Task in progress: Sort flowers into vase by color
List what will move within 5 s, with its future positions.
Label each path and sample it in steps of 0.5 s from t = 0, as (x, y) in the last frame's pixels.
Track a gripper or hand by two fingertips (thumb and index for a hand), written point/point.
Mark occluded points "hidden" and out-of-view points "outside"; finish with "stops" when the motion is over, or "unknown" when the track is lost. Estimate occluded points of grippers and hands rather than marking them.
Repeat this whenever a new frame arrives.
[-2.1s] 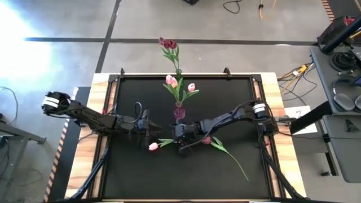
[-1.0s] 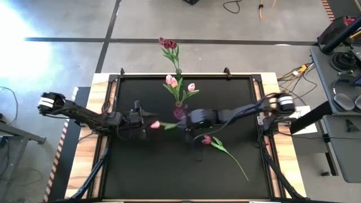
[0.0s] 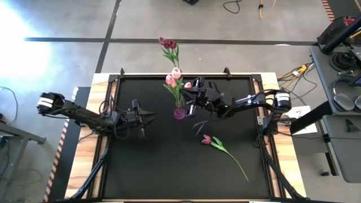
pink tulip: (180, 87) (175, 85) (174, 87) (173, 89) (174, 96) (179, 102) (180, 102) (182, 105) (183, 107) (184, 108) (186, 107)
purple glass vase: (179, 112) (179, 112) (179, 112) (179, 112) (181, 113) (186, 114) (188, 114) (189, 114) (191, 114) stops
bunch of pink tulips: (178, 91) (178, 90) (178, 90) (178, 90) (180, 91) (183, 96) (184, 96) (185, 98) stops
right gripper: (179, 91)/(180, 89) (175, 88)/(176, 86) (174, 89)/(175, 87) (173, 90)/(174, 88) (174, 96)/(176, 94) (179, 101)/(181, 98) (180, 102)/(181, 99) (182, 104)/(183, 101) (184, 106)/(184, 103) stops

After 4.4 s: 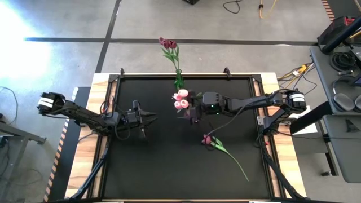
purple glass vase: (192, 114) (192, 114) (192, 113) (192, 113) (192, 113) (192, 113) (191, 113) (186, 111) (183, 110) stops
bunch of pink tulips: (186, 102) (186, 100) (187, 99) (187, 99) (187, 99) (187, 99) (184, 98) (181, 97) stops
left gripper: (158, 117)/(157, 113) (162, 118)/(161, 114) (165, 118)/(165, 114) (179, 115)/(177, 108) (190, 115)/(187, 104) (193, 113)/(190, 103) (192, 108)/(191, 105) (187, 107)/(186, 104) (184, 107)/(183, 103) stops
right gripper: (186, 108)/(186, 105) (186, 107)/(186, 104) (187, 105)/(187, 103) (187, 105)/(187, 103) (187, 105)/(187, 103) (187, 105)/(187, 103) (187, 105)/(187, 103) (186, 106)/(186, 102) (186, 108)/(186, 101) (187, 110)/(187, 100) (193, 110)/(193, 99)

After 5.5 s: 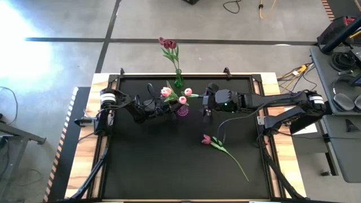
dark red tulip: (223, 152) (223, 152) (223, 152) (223, 152) (223, 152) (223, 153) (223, 154) (224, 154) (219, 152) (214, 115) (211, 86)
left gripper: (184, 107)/(183, 103) (184, 108)/(180, 97) (177, 107)/(172, 96) (168, 108)/(164, 98) (164, 108)/(159, 99) stops
right gripper: (200, 108)/(201, 96) (202, 108)/(203, 97) (206, 109)/(208, 99) (209, 130)/(212, 121) (211, 145)/(216, 137) (212, 149)/(218, 142) (214, 151)/(219, 145) (215, 149)/(218, 146) (212, 146)/(214, 143) (215, 114)/(216, 112) (211, 81)/(212, 78)

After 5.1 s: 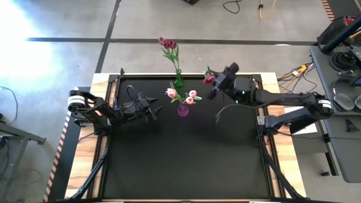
dark red tulip: (211, 81) (192, 65) (185, 62) (184, 60) (184, 60) (179, 61) (178, 66) (184, 70) (191, 68) stops
left gripper: (164, 105)/(160, 99) (164, 105)/(160, 99) (164, 105)/(160, 99) (164, 105)/(160, 99) (164, 105)/(160, 99) (164, 105)/(160, 99) (164, 105)/(160, 99) (163, 105)/(159, 98) (159, 105)/(157, 101) (157, 107)/(156, 105) (155, 107)/(155, 105)
right gripper: (209, 74)/(211, 72) (195, 63)/(197, 60) (188, 58)/(189, 55) (187, 55)/(189, 52) (186, 55)/(188, 52) (180, 57)/(182, 54) (178, 60)/(180, 56) (185, 60)/(190, 52) (199, 62)/(203, 56) (214, 82)/(216, 79) (223, 93)/(224, 90)
human hand: outside outside outside outside (214, 201)/(214, 196) (208, 197)/(205, 188) (207, 193)/(204, 183) (214, 195)/(212, 184) outside outside outside

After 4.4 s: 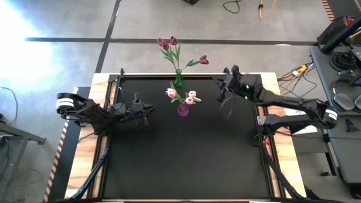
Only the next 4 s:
left gripper: (157, 107)/(157, 105) (156, 107)/(155, 105) (154, 107)/(153, 105) (148, 106)/(148, 105) (144, 106)/(143, 104) stops
right gripper: (213, 80)/(214, 77) (222, 91)/(223, 88) (231, 102)/(231, 99) (233, 102)/(233, 99) stops

